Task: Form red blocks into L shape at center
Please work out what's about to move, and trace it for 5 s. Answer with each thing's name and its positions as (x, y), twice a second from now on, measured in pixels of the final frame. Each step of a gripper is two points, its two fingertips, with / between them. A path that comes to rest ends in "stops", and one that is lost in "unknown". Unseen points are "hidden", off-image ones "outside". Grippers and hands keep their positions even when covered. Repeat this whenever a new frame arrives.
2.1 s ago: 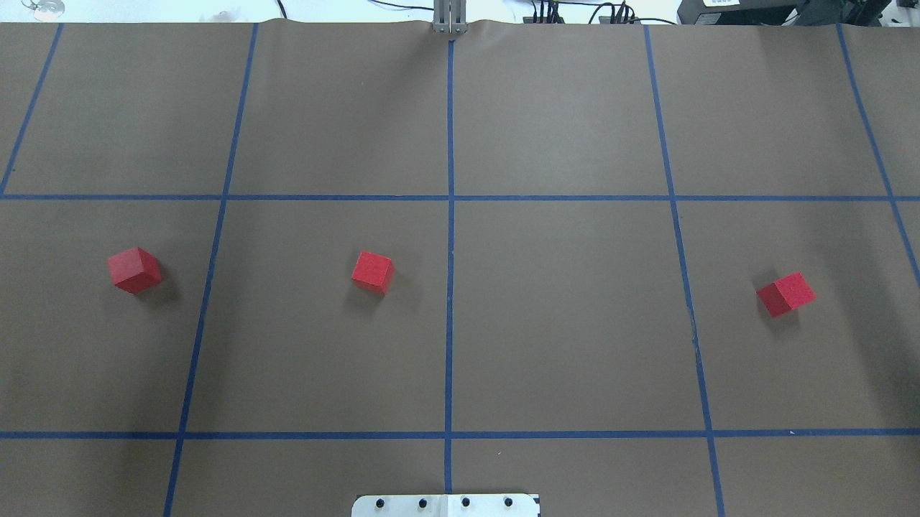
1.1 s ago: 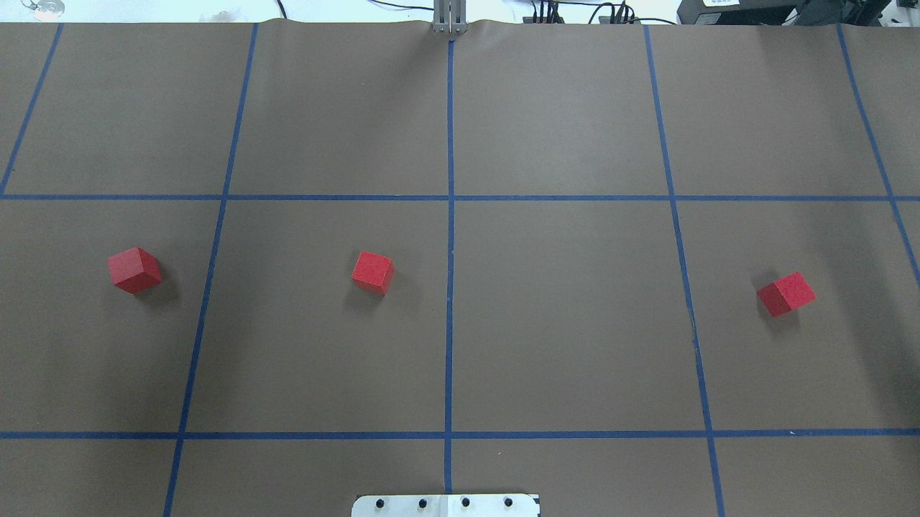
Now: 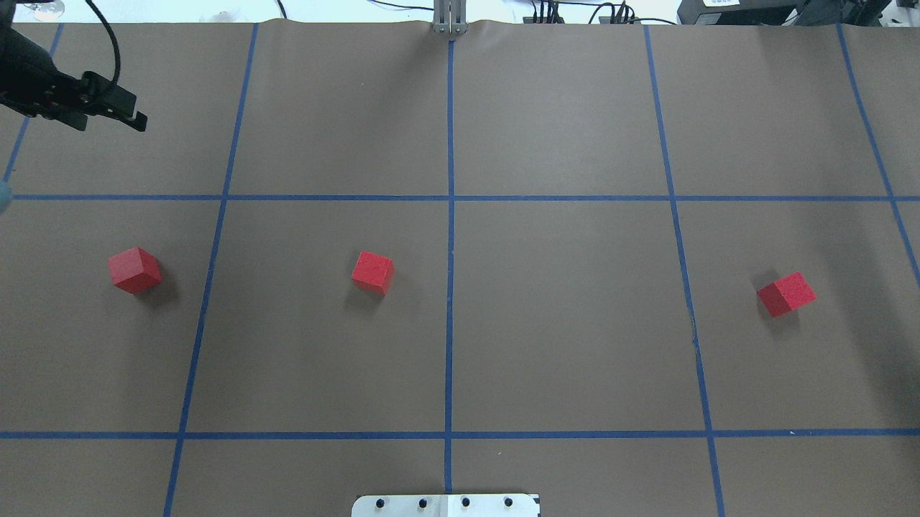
red cube: (372, 273) (372, 273) (372, 273) (372, 273) (372, 273) (375, 271) (389, 263) (402, 256) (416, 246) (432, 234) (448, 221)
robot's left gripper: (91, 125)/(147, 126) (216, 186)/(273, 173) (307, 254)/(365, 253) (336, 261)/(389, 274) (350, 258)/(399, 271) (351, 263)/(397, 275) (354, 269)/(388, 278) (368, 269)/(400, 276) (417, 233)/(450, 237) (432, 219)/(463, 222) (436, 217)/(466, 220)

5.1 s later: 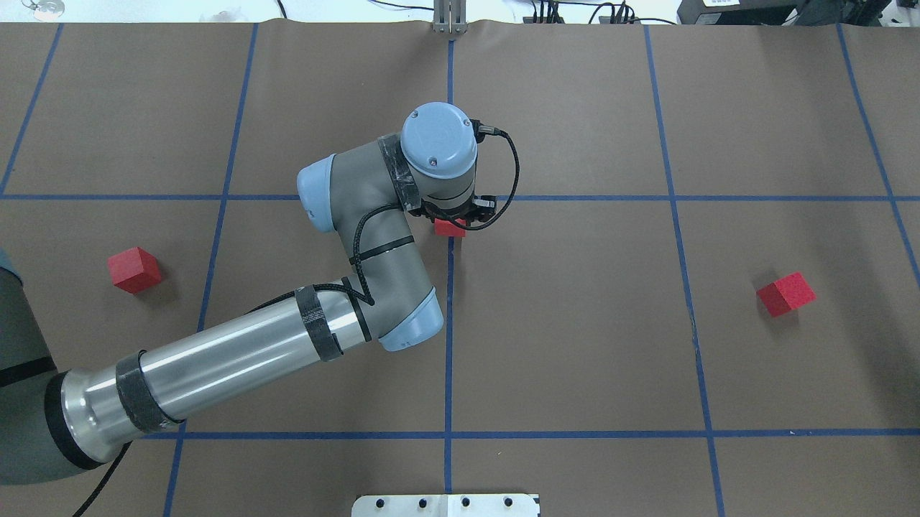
red cube: (785, 294) (785, 294) (785, 294) (785, 294) (785, 294) (785, 294) (785, 294) (785, 294) (785, 294) (761, 274) (734, 251)
robot's left gripper: (436, 217)/(466, 220) (436, 219)/(465, 223) (433, 220)/(464, 223) (425, 200)/(477, 205) (402, 142)/(458, 142) (382, 115)/(441, 115) (375, 116)/(434, 116) (373, 123)/(431, 123) (374, 125)/(432, 126) (371, 128)/(429, 129) (366, 128)/(424, 129)
robot's right gripper: outside outside outside outside (917, 176)/outside (840, 227)/(887, 216) (789, 266)/(834, 251) (775, 291)/(819, 274) (772, 307)/(816, 290) (774, 312)/(812, 297) (765, 298)/(791, 288)

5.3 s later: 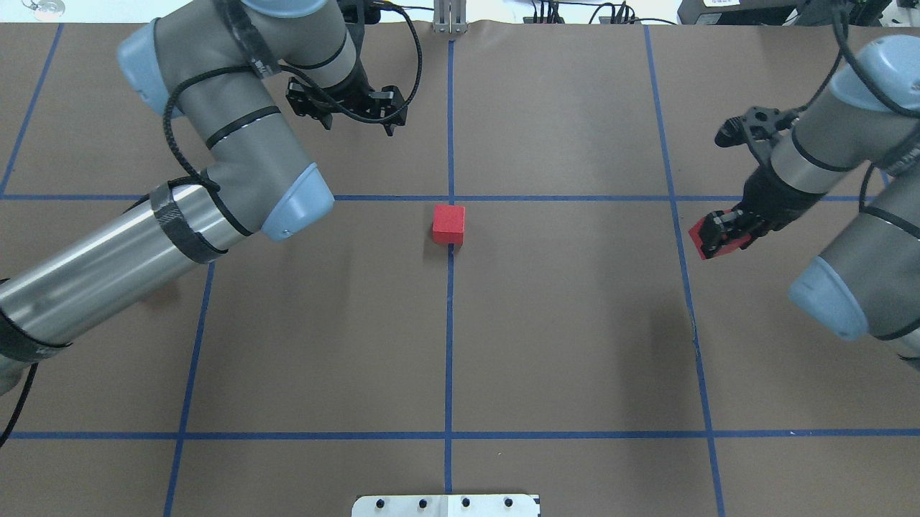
red cube: (716, 236) (591, 267) (487, 291) (438, 294) (438, 286) (440, 280) (446, 269) (450, 261) (452, 254) stops
robot's left gripper: (330, 123)/(386, 130) (200, 103)/(254, 117) (158, 100)/(212, 117) stops
robot's right gripper: (709, 258)/(739, 250) (572, 275)/(605, 270) (461, 307)/(494, 307) (421, 306)/(452, 307) (423, 299)/(454, 300) (423, 294)/(454, 294) (431, 278)/(462, 279) (438, 272)/(468, 273) (437, 268)/(467, 268) stops

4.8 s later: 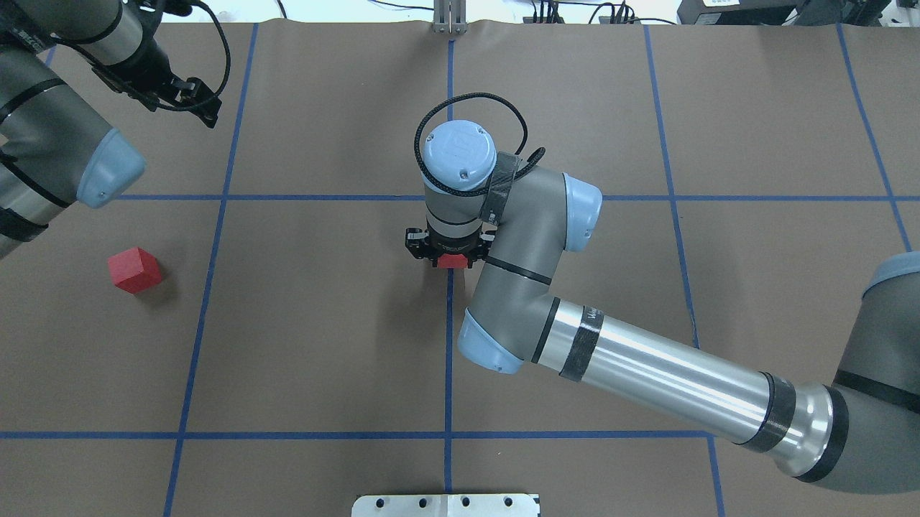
robot's left gripper: (159, 107)/(212, 123) (158, 106)/(212, 122) (158, 106)/(212, 122) (158, 106)/(212, 122) (158, 106)/(212, 122) (158, 106)/(212, 122) (158, 106)/(212, 122) (159, 106)/(213, 122) (155, 106)/(209, 121) (97, 152)/(154, 164) (45, 205)/(104, 197)
robot's right gripper: (437, 263)/(467, 263) (433, 261)/(463, 262) (434, 261)/(464, 262) (435, 261)/(465, 261) (436, 260)/(466, 261) (435, 259)/(465, 260) (436, 257)/(466, 258) (429, 254)/(475, 255) (422, 237)/(474, 239) (436, 189)/(493, 195) (486, 162)/(545, 166)

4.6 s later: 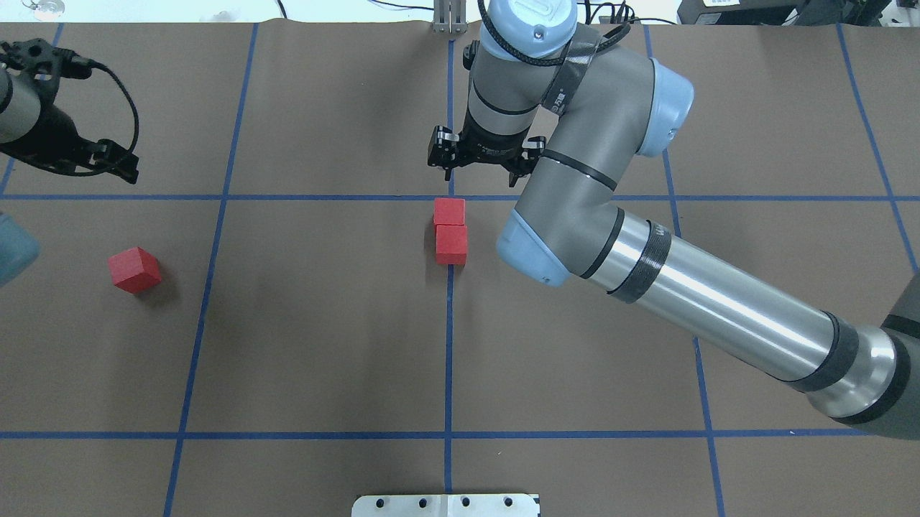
red cube: (135, 270) (135, 270) (135, 270) (135, 270) (135, 270) (135, 270) (135, 270) (135, 270) (145, 273) (198, 244) (280, 192)
robot's left gripper: (78, 168)/(136, 177) (50, 217)/(108, 204) (92, 250)/(147, 232) (100, 259)/(154, 241) (99, 263)/(153, 245) (102, 264)/(156, 247) (101, 268)/(155, 251) (106, 270)/(157, 254) (127, 271)/(158, 260) (169, 247)/(200, 233) (260, 197)/(286, 177)
robot's right gripper: (448, 179)/(506, 184) (499, 158)/(557, 162) (520, 156)/(577, 160) (529, 158)/(586, 161) (534, 160)/(590, 162) (539, 165)/(596, 168) (540, 170)/(596, 172) (539, 172)/(595, 174) (539, 172)/(595, 174) (542, 173)/(598, 174) (576, 158)/(630, 156)

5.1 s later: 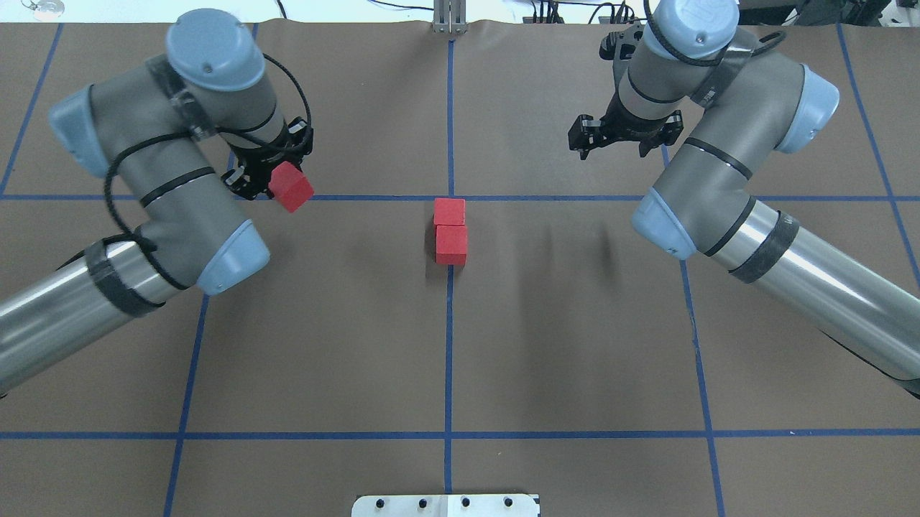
red cube: (289, 187) (349, 174) (386, 179) (397, 188) hidden hidden hidden hidden hidden hidden hidden
robot's left gripper: (271, 192)/(297, 172) (346, 173)/(363, 149) (373, 197)/(382, 171) (393, 203)/(398, 176) (397, 214)/(402, 187) (398, 218)/(403, 192) (406, 224)/(410, 197) (405, 225)/(409, 199) (405, 228)/(408, 201) (406, 229)/(409, 202) (408, 235)/(412, 208)
robot's right gripper: (583, 156)/(637, 154) (645, 141)/(698, 135) (698, 135)/(750, 127) (720, 136)/(771, 127) stops

